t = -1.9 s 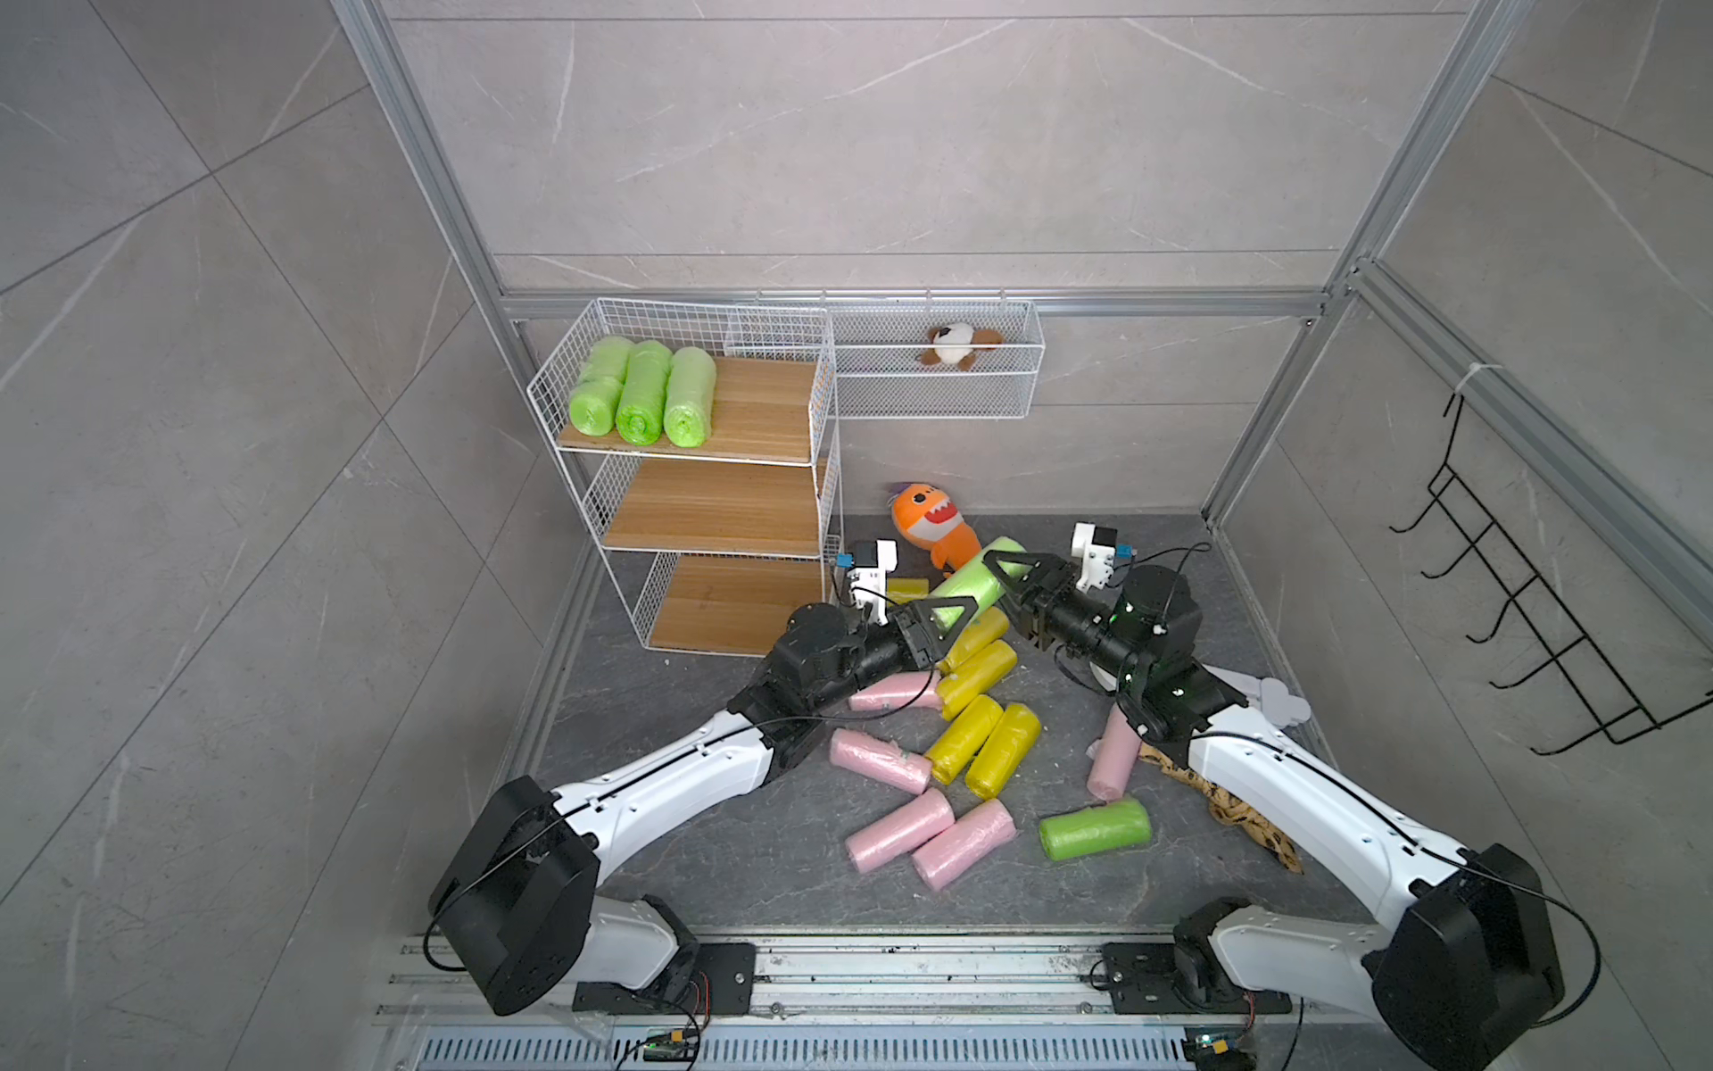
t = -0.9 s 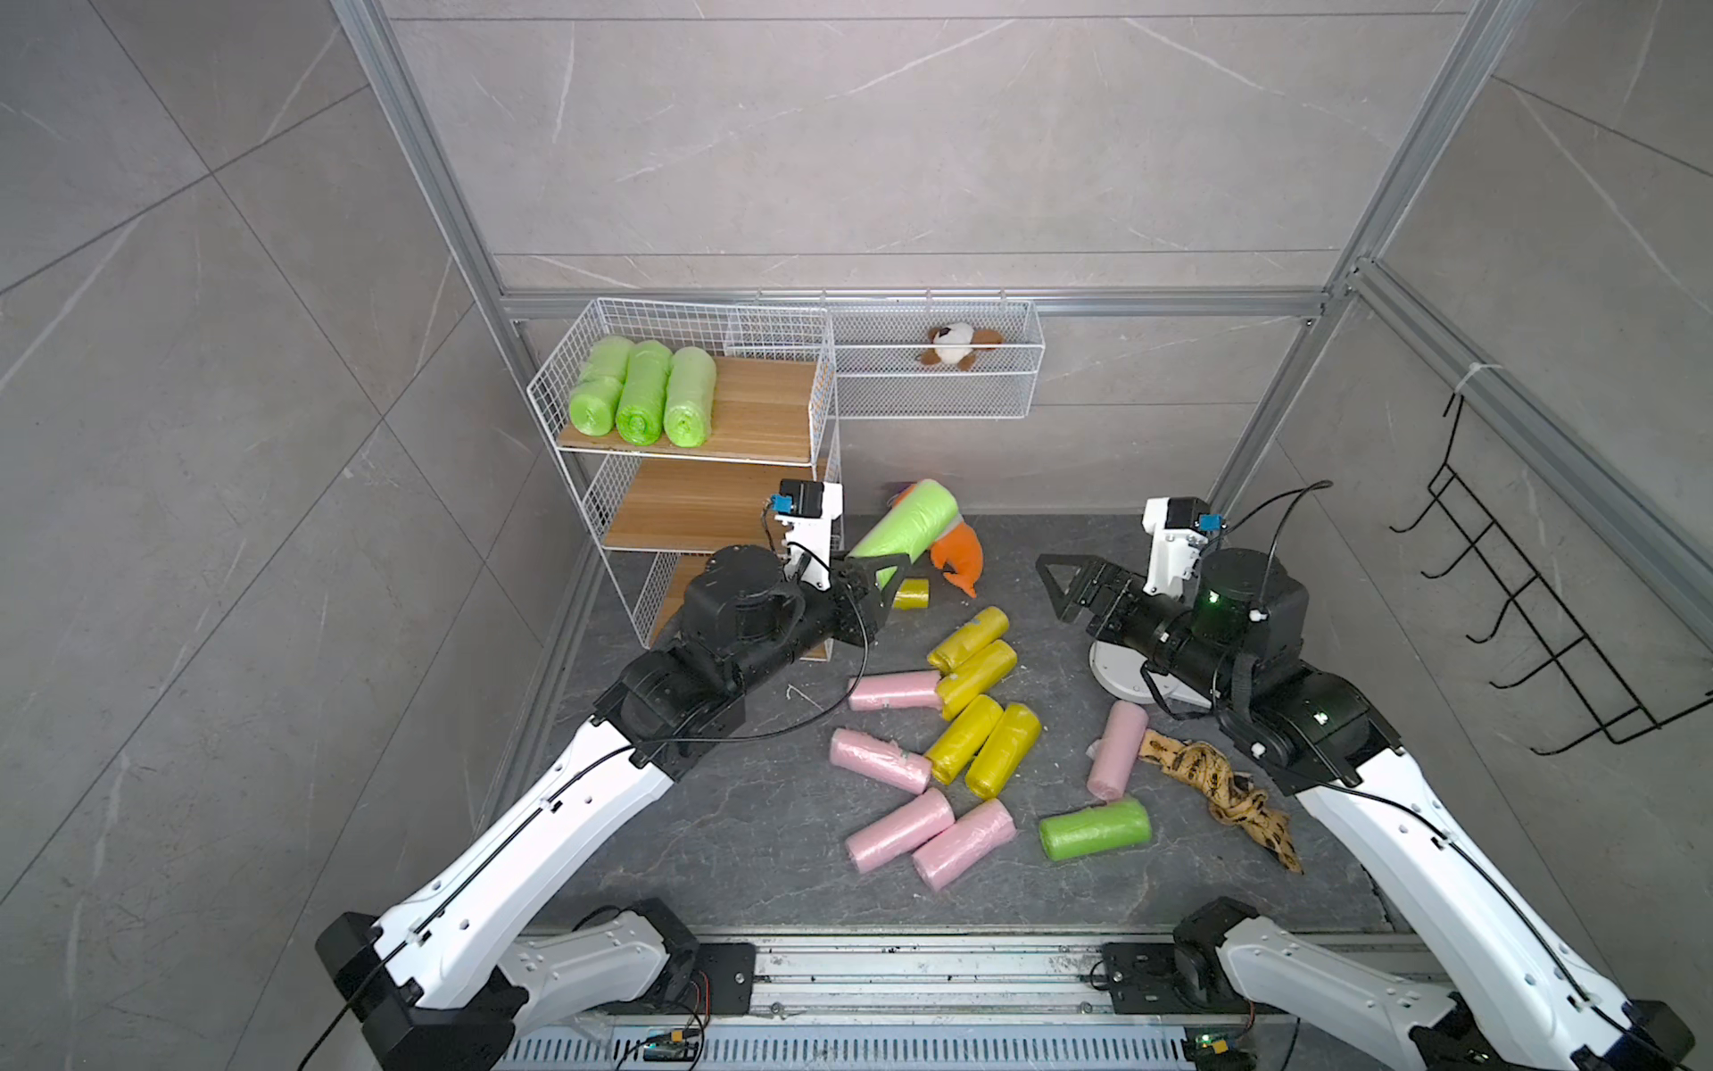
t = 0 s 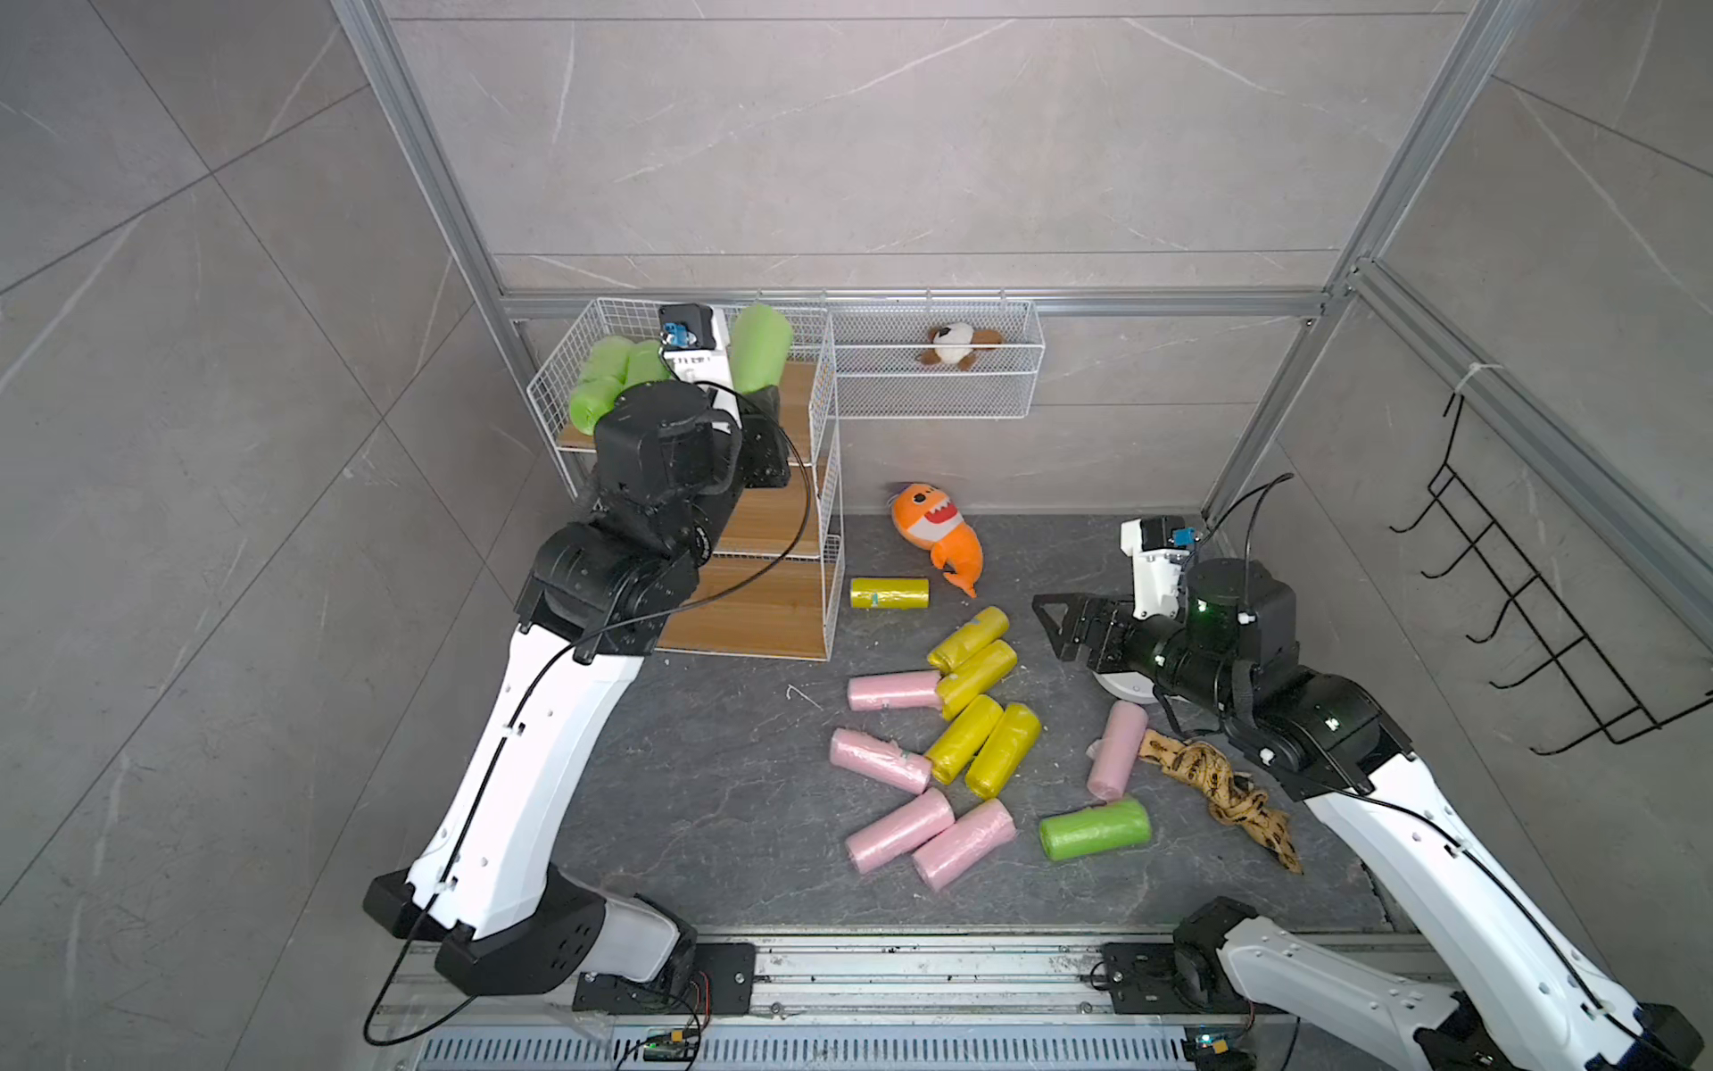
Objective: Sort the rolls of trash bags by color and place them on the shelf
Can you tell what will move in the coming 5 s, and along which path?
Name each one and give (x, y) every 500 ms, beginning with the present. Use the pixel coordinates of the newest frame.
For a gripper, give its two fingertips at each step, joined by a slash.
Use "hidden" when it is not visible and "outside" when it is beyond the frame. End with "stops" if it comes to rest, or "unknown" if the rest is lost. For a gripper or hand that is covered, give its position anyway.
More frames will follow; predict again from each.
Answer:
robot's left gripper: (737, 396)/(775, 395) (726, 391)/(759, 389) (725, 402)/(757, 402) (711, 401)/(760, 404) (691, 396)/(739, 398) (689, 396)/(735, 398) (712, 453)/(765, 453) (774, 601)/(814, 601) (821, 662)/(856, 665) (842, 655)/(875, 660) (849, 656)/(882, 661)
robot's right gripper: (1035, 601)/(1094, 602) (1029, 608)/(1086, 608) (1026, 612)/(1083, 612) (1025, 610)/(1081, 611) (1021, 611)/(1076, 613) (1019, 623)/(1075, 626) (1024, 708)/(1087, 707) (1051, 783)/(1119, 786) (1076, 805)/(1145, 832) (1076, 808)/(1141, 845) (1069, 813)/(1110, 842)

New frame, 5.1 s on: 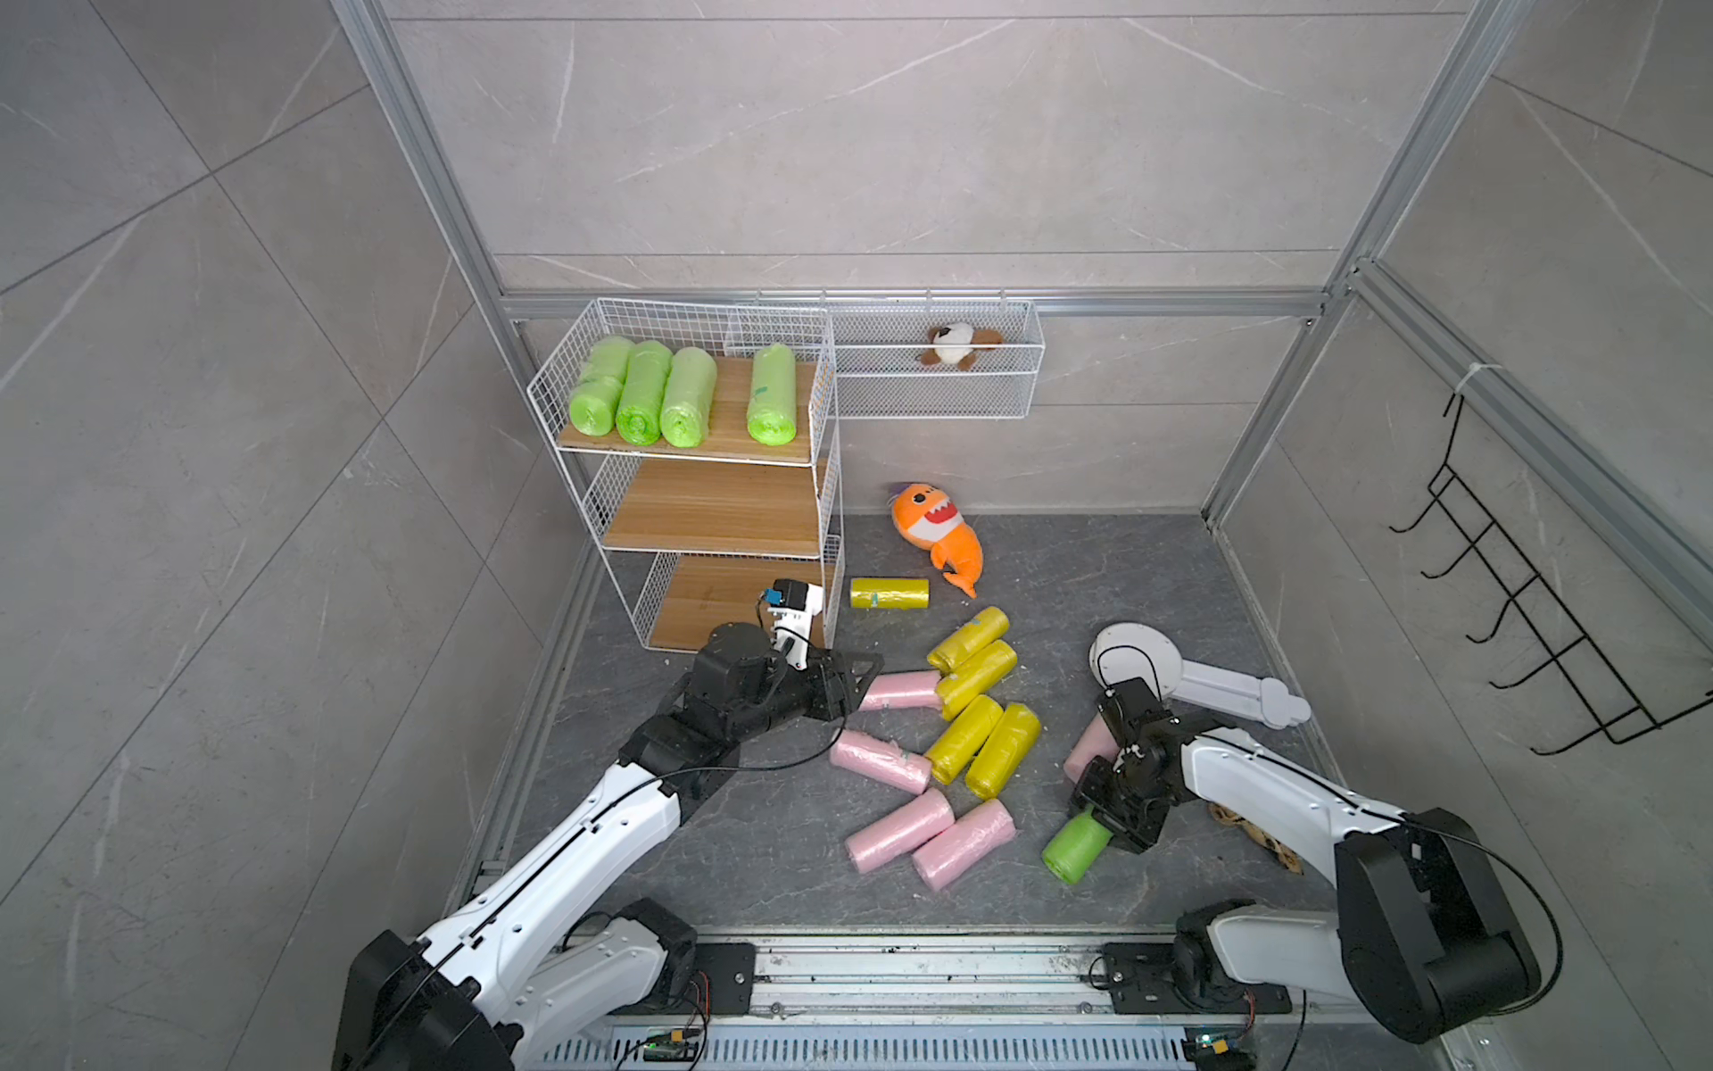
green trash bag roll: (1084, 838) (1046, 801) (1017, 671) (977, 613) (971, 607) (956, 599) (902, 564) (829, 502) (764, 420) (731, 367) (735, 368)
robot's left gripper: (850, 657)/(883, 662) (855, 656)/(887, 659) (899, 646)/(932, 649) (934, 639)/(965, 637) (950, 629)/(966, 627) (939, 630)/(954, 628) (877, 590)/(897, 589) (800, 541)/(827, 543) (736, 451)/(769, 451) (701, 385)/(736, 383) (707, 384)/(740, 385)
robot's right gripper: (1069, 815)/(1105, 842) (1033, 775)/(1057, 801) (1007, 638)/(1023, 662) (970, 584)/(981, 606) (966, 577)/(975, 598) (968, 561)/(984, 598) (998, 581)/(1036, 615) (1014, 603)/(1069, 618) stops

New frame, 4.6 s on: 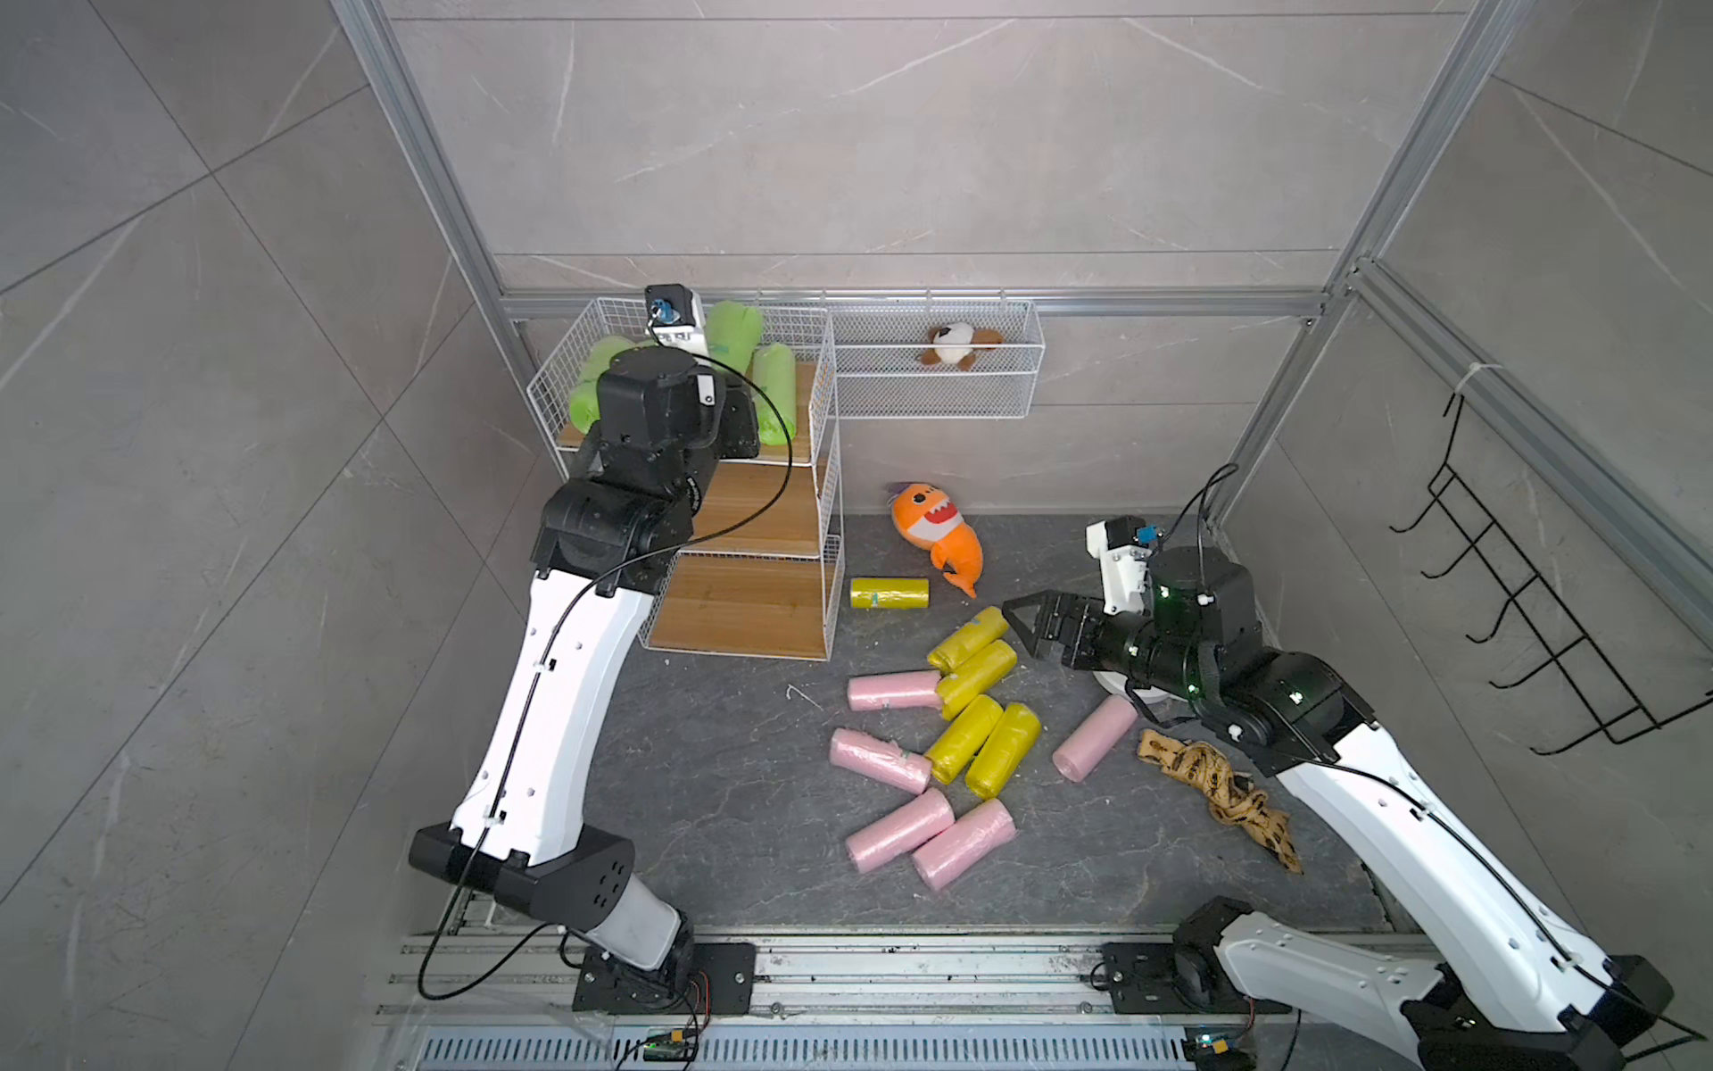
green trash bag roll: (725, 359) (736, 369) hidden (736, 391) stops
pink trash bag roll: (1095, 736) (1095, 736) (1095, 736) (1095, 736) (1095, 736) (1095, 736) (1095, 736) (1095, 735) (1091, 706) (1071, 647) (1056, 617)
robot's left gripper: (703, 382)/(737, 381) (707, 384)/(740, 386) (702, 388)/(743, 392) (699, 387)/(750, 391) (702, 440)/(757, 439) (796, 615)/(834, 612) (887, 680)/(924, 682) (906, 685)/(943, 689) (917, 672)/(954, 675) (977, 658)/(1016, 660) (996, 656)/(1030, 654)
robot's right gripper: (1005, 608)/(1059, 615) (1004, 610)/(1059, 617) (1004, 611)/(1059, 617) (1003, 613)/(1058, 620) (995, 648)/(1055, 651) (1019, 736)/(1079, 744) (1087, 721)/(1145, 747) (1080, 714)/(1118, 737) (1092, 670)/(1113, 688) (1073, 598)/(1080, 618) (1065, 582)/(1070, 602)

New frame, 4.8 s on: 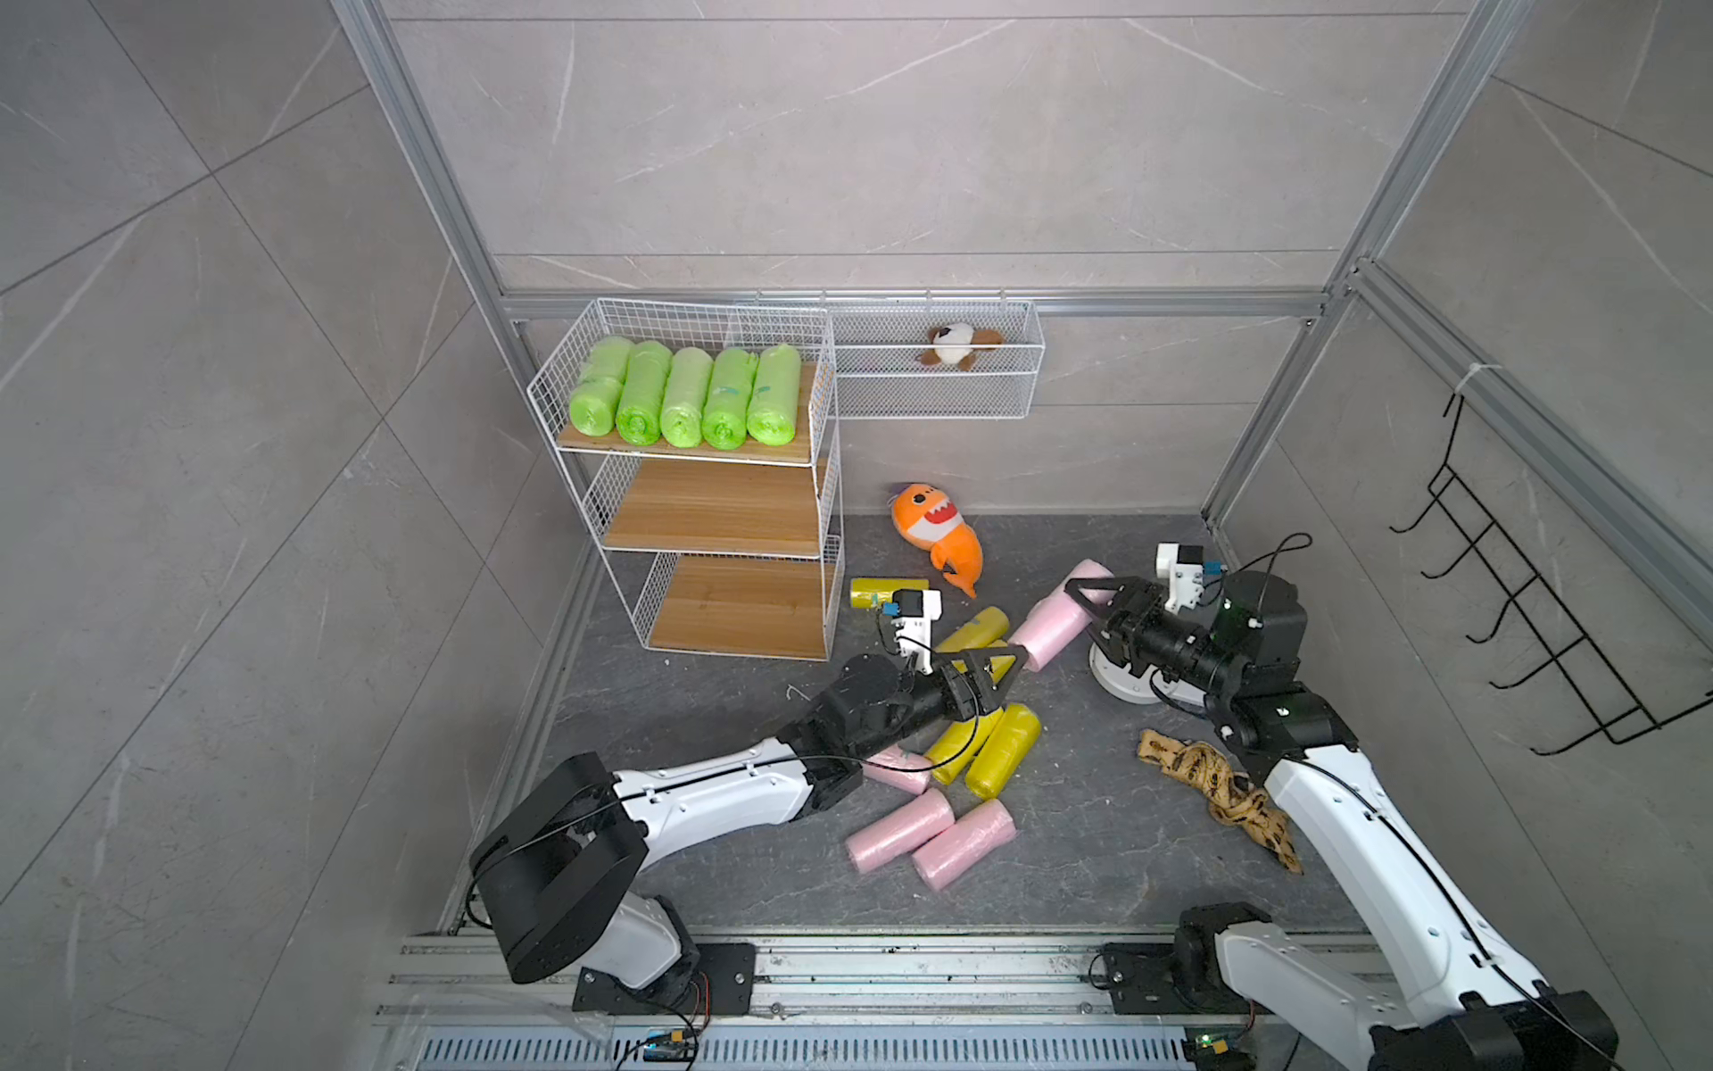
pink trash bag roll: (1060, 616) (1051, 618) (1041, 620) (1025, 623) (997, 629) (969, 635) (838, 590) (707, 546) (651, 526) (635, 513) (638, 507)
robot's left gripper: (994, 658)/(1029, 656) (985, 652)/(1018, 651) (1002, 641)/(1034, 640) (1018, 647)/(1043, 643) (1018, 641)/(1032, 638) (945, 649)/(963, 649) (788, 631)/(814, 632) (689, 578)/(721, 581) (622, 542)/(652, 546) (622, 530)/(650, 534) (615, 521)/(657, 527)
robot's right gripper: (1066, 585)/(1071, 605) (1058, 586)/(1063, 606) (1041, 595)/(1046, 614) (1039, 593)/(1043, 611) (1039, 589)/(1043, 610) (1061, 591)/(1077, 625) (1050, 604)/(1078, 634) stops

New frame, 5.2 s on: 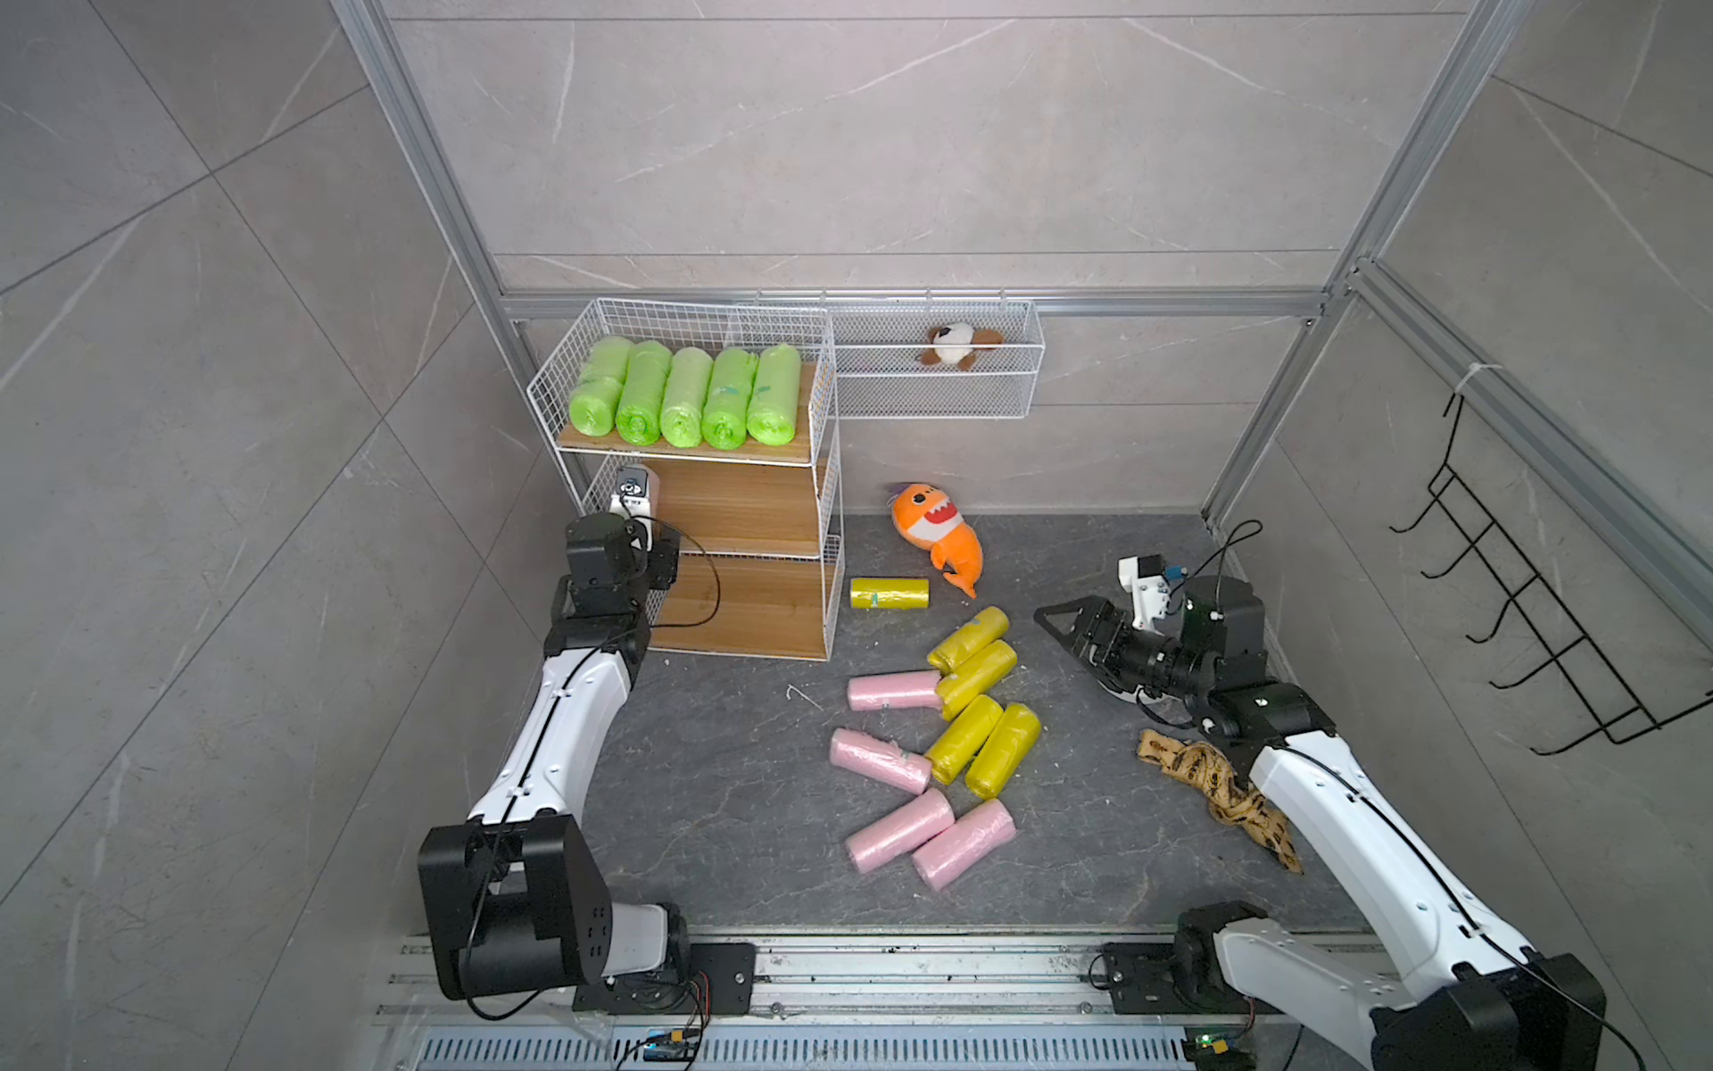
robot's left gripper: (609, 522)/(663, 528) (608, 541)/(653, 537) (637, 560)/(644, 558) (613, 552)/(644, 545) (625, 550)/(679, 535) (628, 533)/(672, 520) (615, 529)/(649, 518) (598, 525)/(648, 508) (626, 583)/(672, 560) (773, 688)/(812, 677) (801, 695)/(842, 687)
robot's right gripper: (1036, 614)/(1063, 641) (1033, 619)/(1060, 646) (1030, 628)/(1056, 656) (1027, 632)/(1053, 659) (1025, 630)/(1050, 659) (1025, 630)/(1050, 659) (1024, 633)/(1048, 662) (1023, 637)/(1047, 666) (1000, 701)/(1034, 726) (989, 842)/(1038, 863) (967, 838)/(1011, 871)

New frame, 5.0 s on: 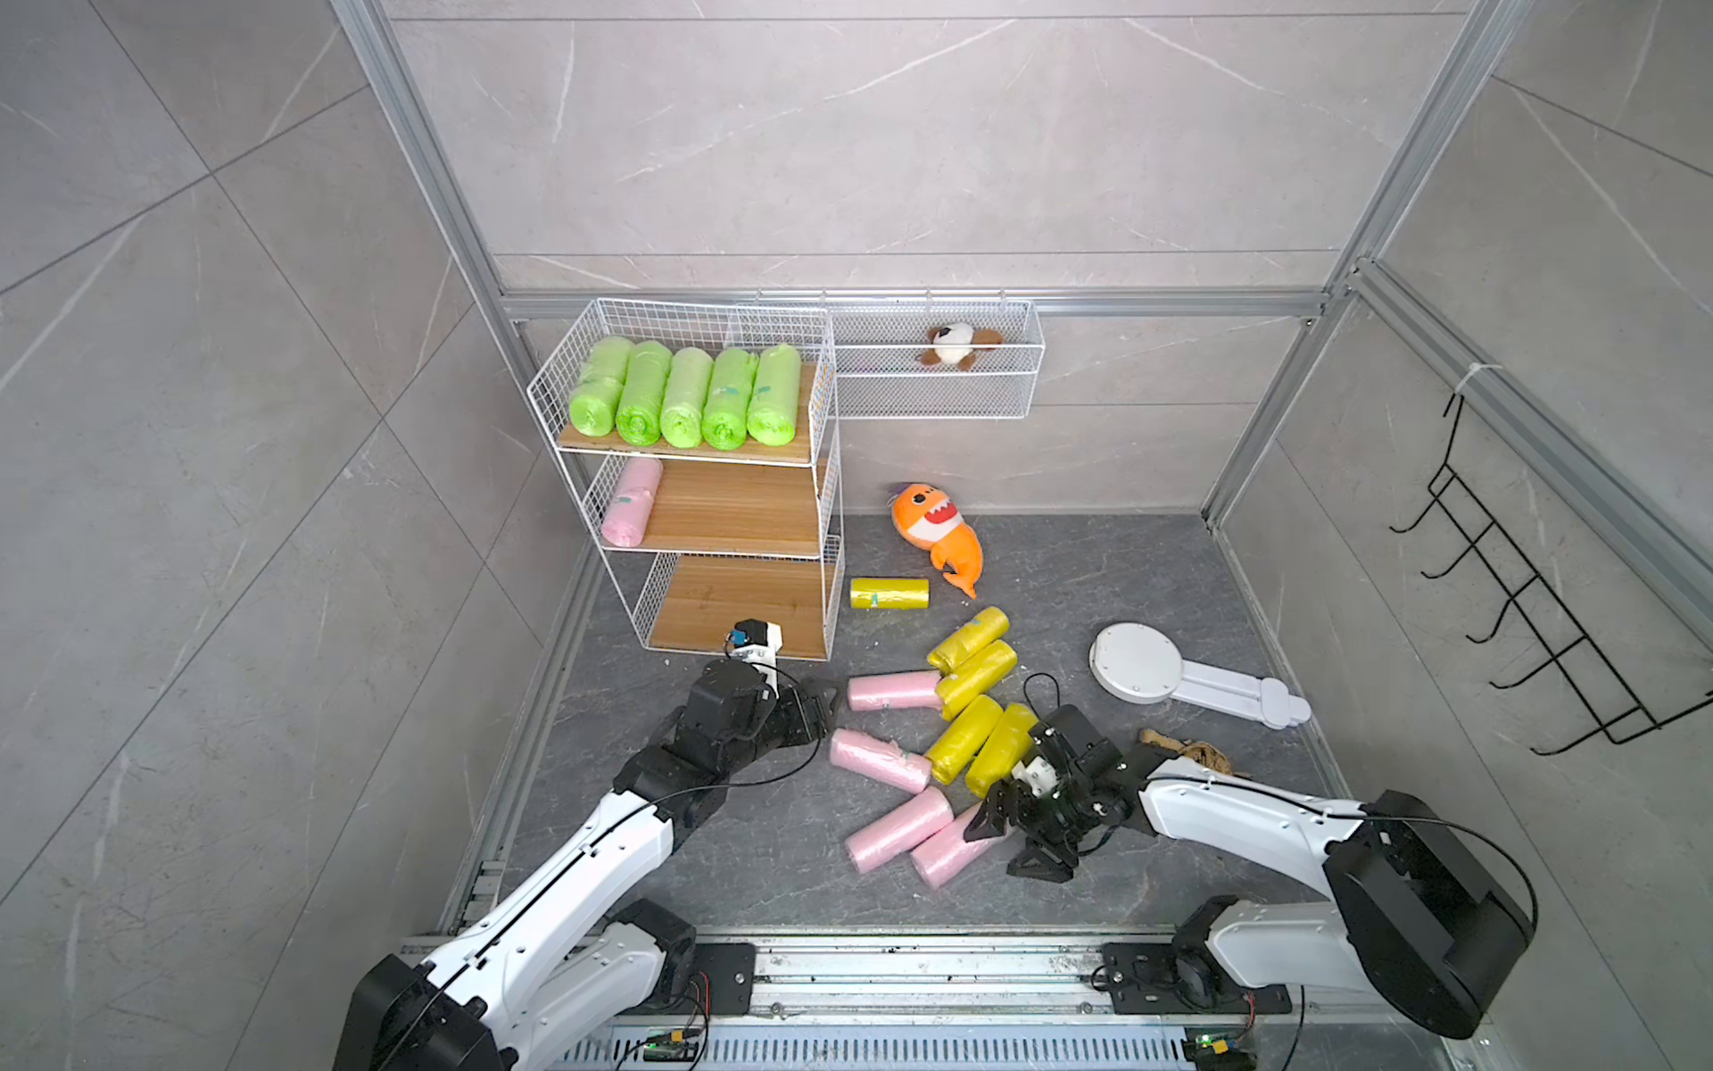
pink trash bag roll: (964, 843) (964, 835) (979, 811) (952, 713) (924, 625) (912, 615) (876, 609) (790, 600) (717, 572) (689, 533) (674, 514)
robot's left gripper: (801, 695)/(842, 687) (803, 686)/(845, 681) (805, 680)/(847, 675) (837, 650)/(869, 643) (860, 633)/(887, 629) (886, 624)/(898, 624) (890, 632)/(898, 631) (804, 633)/(821, 631) (695, 583)/(720, 578) (676, 544)/(703, 542) (654, 524)/(688, 522)
robot's right gripper: (967, 838)/(1011, 871) (963, 812)/(995, 842) (983, 792)/(1003, 809) (973, 667)/(989, 679) (935, 599)/(945, 612) (922, 590)/(931, 603) (922, 580)/(938, 603) (966, 584)/(1001, 603) (965, 599)/(1007, 614) stops

